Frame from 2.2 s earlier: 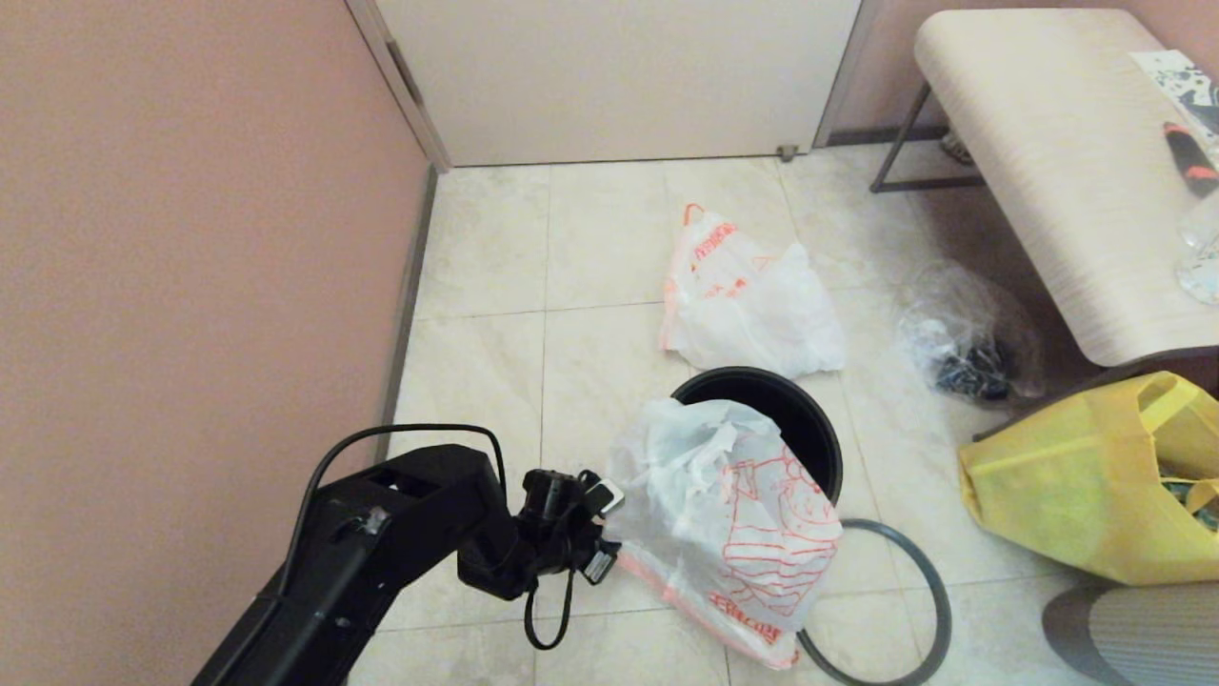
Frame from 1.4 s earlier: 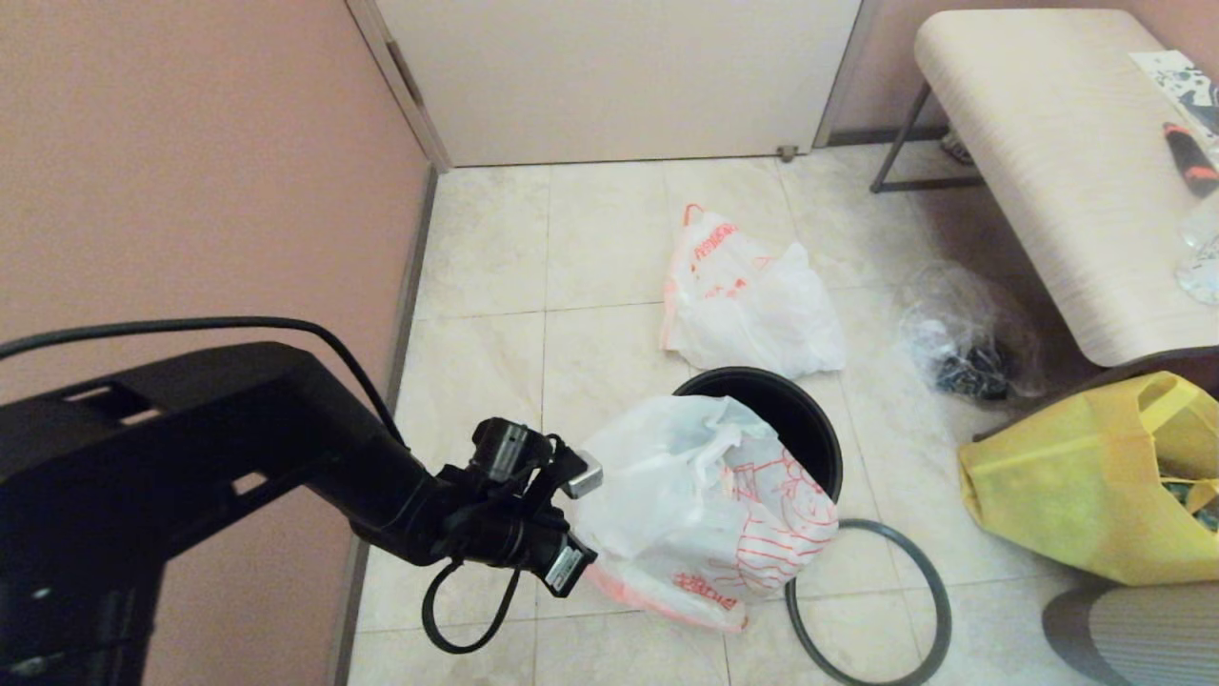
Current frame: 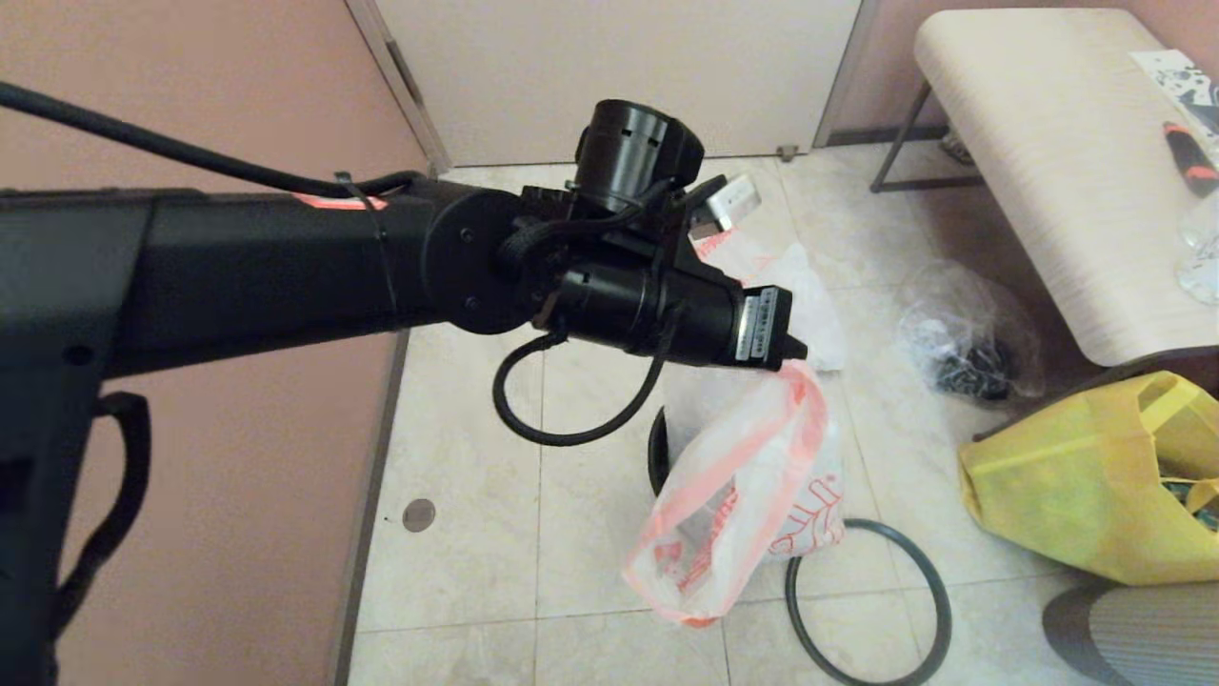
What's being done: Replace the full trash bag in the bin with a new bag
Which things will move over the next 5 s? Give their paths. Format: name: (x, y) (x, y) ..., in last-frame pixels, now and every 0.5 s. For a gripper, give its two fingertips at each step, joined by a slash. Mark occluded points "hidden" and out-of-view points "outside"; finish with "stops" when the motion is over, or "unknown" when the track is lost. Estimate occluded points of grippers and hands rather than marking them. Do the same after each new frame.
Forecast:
white plastic bag with red drawstring: (743, 486) (750, 475) (750, 451) (749, 434) (744, 428) (725, 433) (717, 443) (721, 444) (728, 446) stops
robot's left gripper: (802, 359)/(804, 359) (835, 343)/(837, 343) (787, 294)/(789, 294) (764, 249)/(765, 249) (756, 260)/(758, 260) (728, 308)/(729, 308) (724, 320)/(725, 320) (730, 330)/(731, 330) (744, 338)/(745, 338) (760, 348)/(762, 348) (755, 337)/(757, 337)
robot's right gripper: outside outside (1058, 554)/(1060, 554) (908, 548)/(910, 548) (822, 500)/(823, 499) (748, 446)/(749, 446) (743, 464)/(744, 464) (811, 485)/(813, 485) (830, 473)/(836, 473) (806, 463)/(852, 459) (787, 487)/(821, 480)

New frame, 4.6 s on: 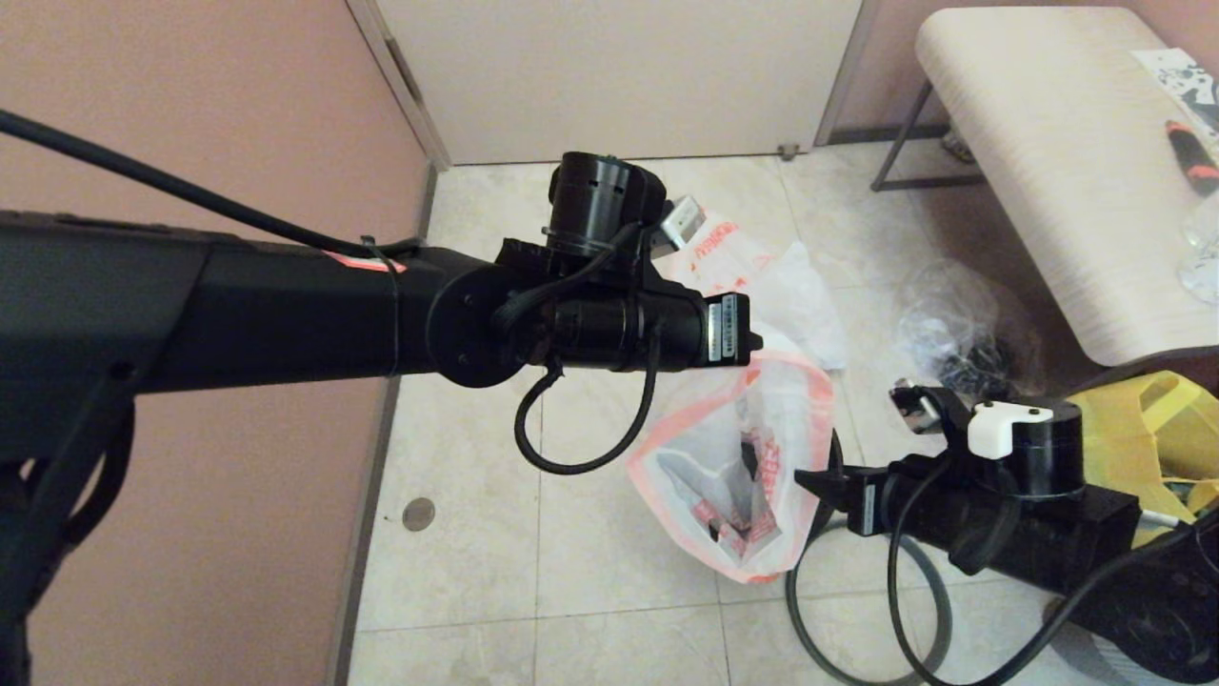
white plastic bag with red drawstring: (733, 450) (734, 445) (735, 440) (736, 430) (737, 412) (736, 401) (734, 397) (733, 393) (733, 394) (751, 441) (762, 473)
robot's left gripper: (759, 346)/(760, 346) (755, 337)/(757, 337) (736, 338)/(761, 336) (628, 380)/(696, 378) (587, 509)/(662, 506) (593, 486)/(661, 476) (609, 467)/(675, 456) (621, 464)/(654, 458) (634, 447)/(636, 446) (645, 469)/(646, 469) (661, 506)/(662, 506)
robot's right gripper: (799, 471)/(849, 466) (788, 491)/(811, 486) (797, 492)/(798, 491) (807, 461)/(808, 461) (802, 437)/(803, 437) (794, 438)/(796, 438) (796, 432)/(797, 432) (798, 429)/(799, 429) (807, 445)/(808, 445) (844, 507)/(845, 507) (852, 528)/(853, 528)

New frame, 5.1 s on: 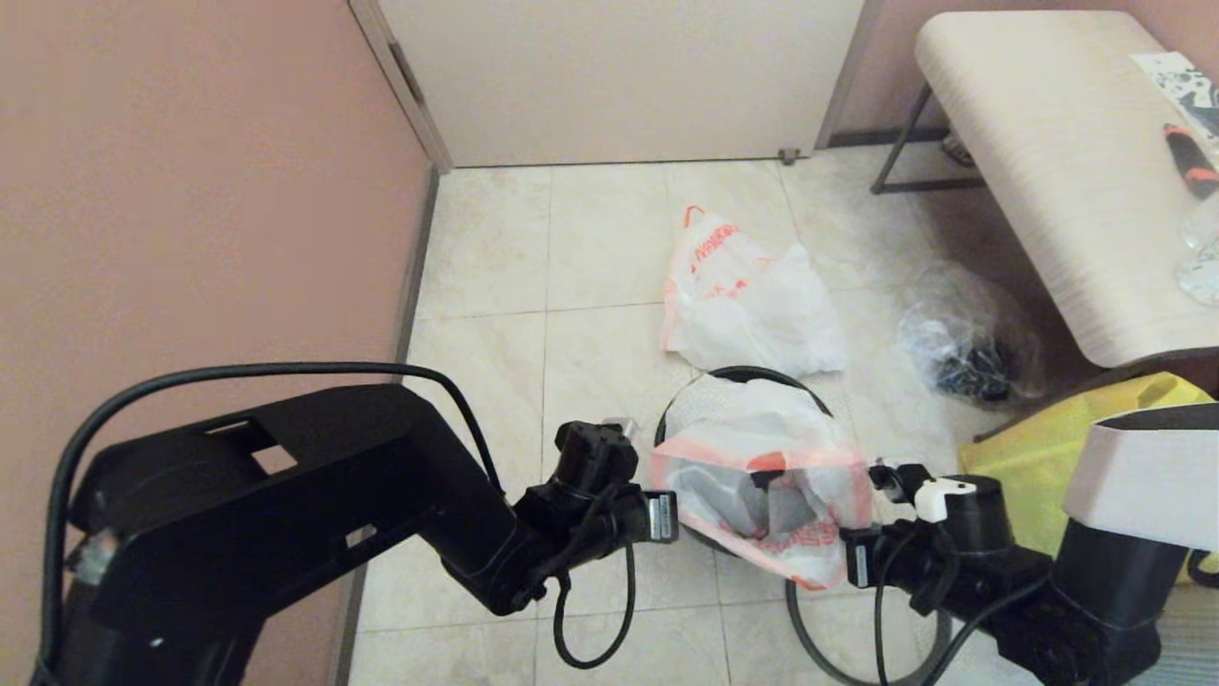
white plastic bag with red drawstring: (762, 476) (740, 466) (691, 450) (661, 436) (660, 436) (660, 436) (667, 436) (672, 436) (674, 436) (682, 439) (686, 454)
black round trash bin: (747, 461) (743, 452) (696, 433) (675, 425) (676, 425) (676, 425) (674, 425) (676, 424) (680, 423) (693, 431) (693, 442)
robot's left gripper: (662, 512)/(663, 512) (647, 514)/(648, 514) (608, 504)/(609, 504) (577, 480)/(578, 480) (570, 477)/(589, 476) (555, 504)/(608, 495) (587, 467)/(647, 452) (608, 464)/(631, 457) (611, 460)/(623, 457) (608, 453)/(617, 451) (607, 446)/(615, 443)
robot's right gripper: (848, 530)/(850, 530) (827, 502)/(828, 502) (776, 477)/(777, 477) (752, 463)/(753, 463) (757, 463)/(758, 462) (756, 462)/(758, 462) (754, 463)/(755, 463) (754, 462)/(755, 462) (746, 476)/(755, 473) (732, 510)/(776, 490) (737, 535)/(797, 504)

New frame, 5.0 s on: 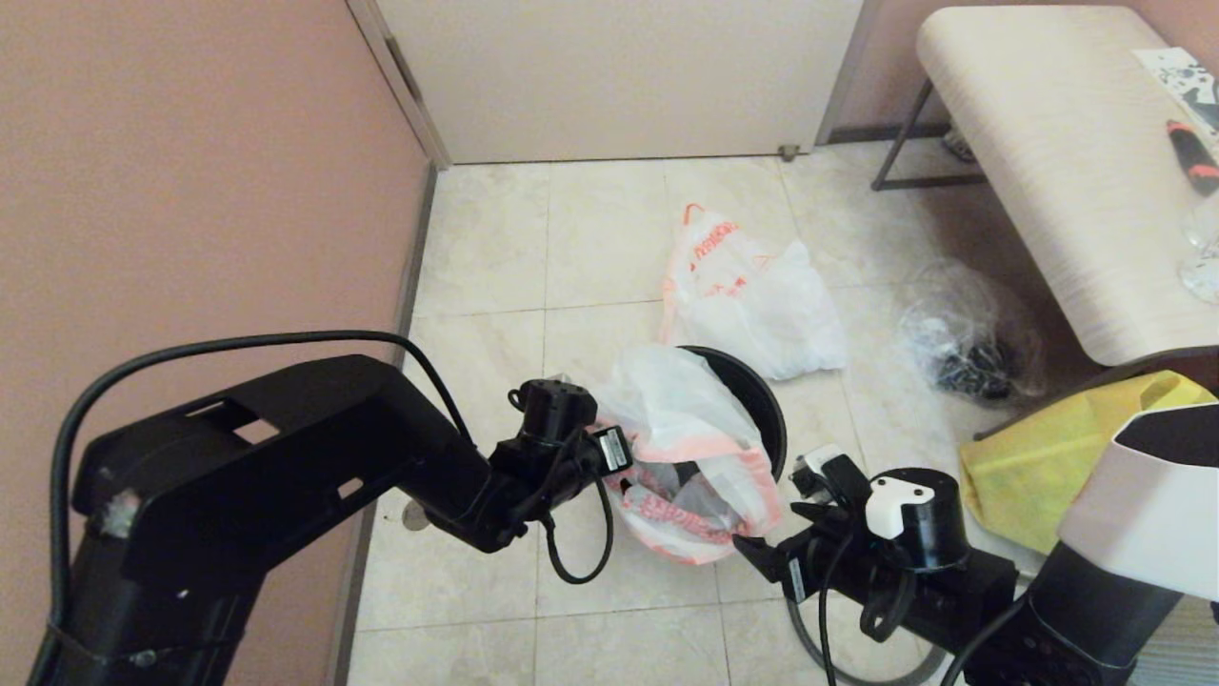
white plastic bag with red drawstring: (686, 454) (661, 442) (659, 444) (661, 446) (660, 438) (663, 434) (671, 438) (675, 445) (687, 453) stops
black round trash bin: (693, 442) (674, 435) (669, 436) (670, 436) (669, 433) (671, 429) (675, 432) (679, 436) (695, 449) stops
robot's left gripper: (607, 446)/(615, 443) (588, 437)/(596, 433) (586, 441)/(595, 438) (586, 440)/(594, 436) (587, 440)/(595, 437) (593, 448)/(601, 445) (601, 460)/(610, 458) (610, 470)/(619, 469) (606, 448)/(614, 445) stops
robot's right gripper: (737, 535)/(797, 504) (720, 508)/(758, 487) (717, 487)/(719, 486) (728, 513)/(730, 512) (738, 507)/(739, 507) (750, 463)/(751, 462) (763, 422)/(764, 422) (770, 400)/(771, 400) (803, 439)/(805, 438) (781, 442)/(782, 441) (751, 401)/(753, 401)

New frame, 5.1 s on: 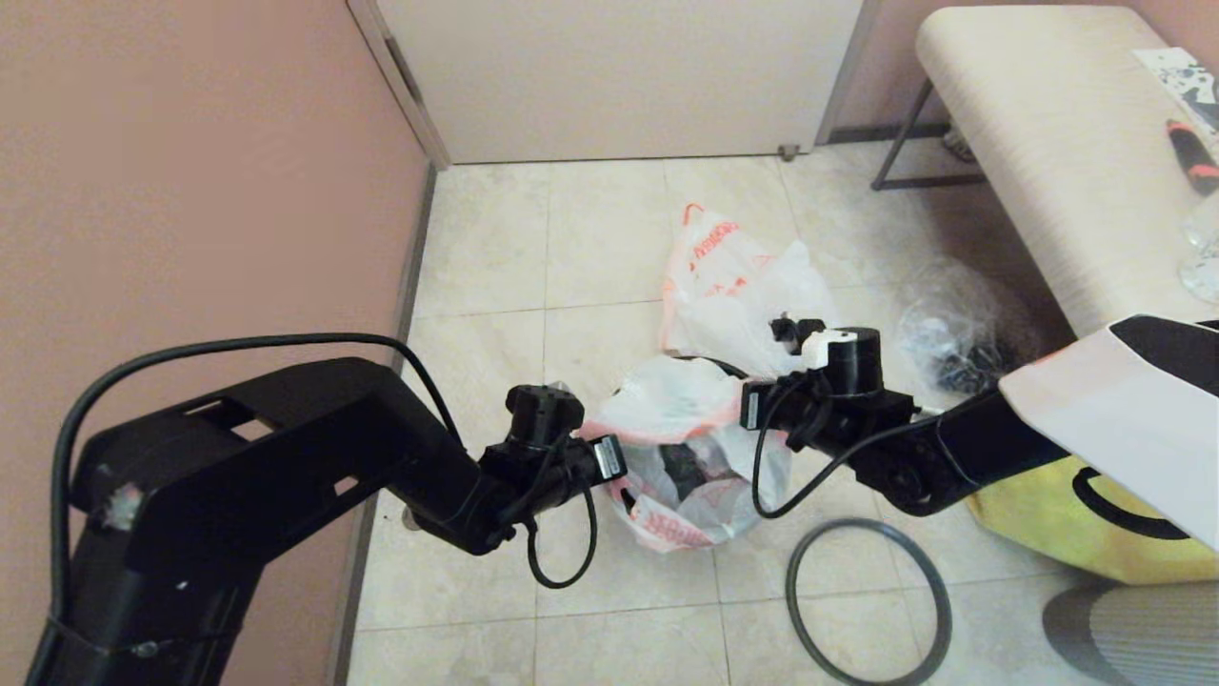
white plastic bag with red drawstring: (691, 454) (698, 455) (703, 457) (707, 466) (710, 473) (711, 476) (712, 478) (712, 480) (714, 480) (712, 482) (698, 467)
black round trash bin: (693, 452) (698, 455) (703, 457) (707, 466) (710, 473) (711, 476) (712, 478) (712, 480) (714, 480) (712, 482) (698, 469)
robot's left gripper: (611, 456)/(619, 454) (614, 463)/(622, 461) (617, 468)/(625, 466) (622, 470)/(631, 469) (625, 469)/(634, 468) (625, 471)/(634, 469) (626, 472)/(634, 471) (626, 473)/(634, 471) (628, 476)/(636, 475) (624, 469)/(633, 468) (607, 461)/(616, 461)
robot's right gripper: (750, 382)/(751, 382) (763, 350)/(764, 350) (769, 361)/(770, 361) (734, 359)/(735, 358) (693, 352)/(694, 352) (692, 360)/(693, 360) (705, 395)/(706, 395) (695, 412)/(696, 412) (677, 363)/(678, 363) (713, 369)/(715, 368) (737, 361)/(738, 361)

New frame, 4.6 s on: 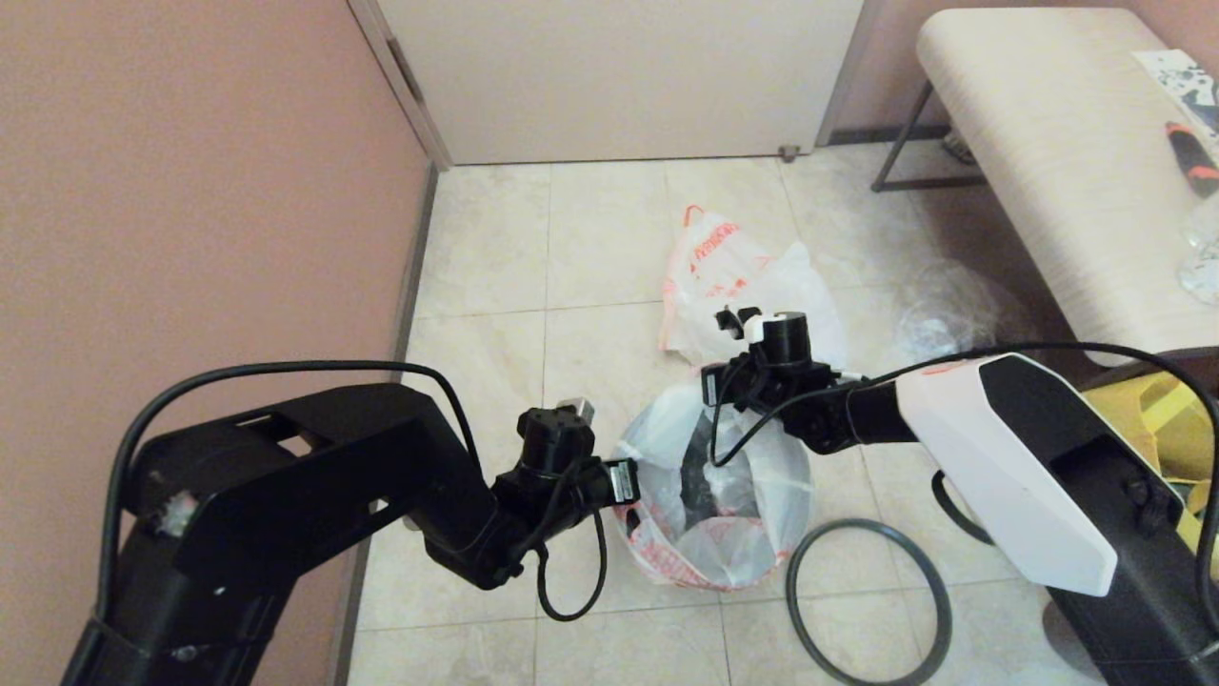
white plastic bag with red drawstring: (714, 482) (694, 463) (682, 452) (679, 458) (669, 471) (657, 476) stops
black round trash bin: (714, 482) (694, 465) (682, 455) (679, 462) (669, 475) (657, 479) stops
robot's left gripper: (623, 469)/(632, 469) (603, 458)/(611, 457) (593, 440)/(601, 439) (592, 440)/(600, 439) (584, 452)/(614, 451) (550, 464)/(608, 466) (501, 501)/(554, 503) (520, 591)/(522, 591) (539, 603)/(540, 603) stops
robot's right gripper: (718, 365)/(719, 365) (740, 367)/(741, 367) (759, 365)/(761, 365) (772, 348)/(773, 348) (772, 342)/(773, 342) (772, 356)/(773, 355) (741, 393)/(743, 392) (694, 430)/(696, 429) (686, 473)/(687, 472) (691, 488)/(692, 488) (666, 477)/(667, 476)

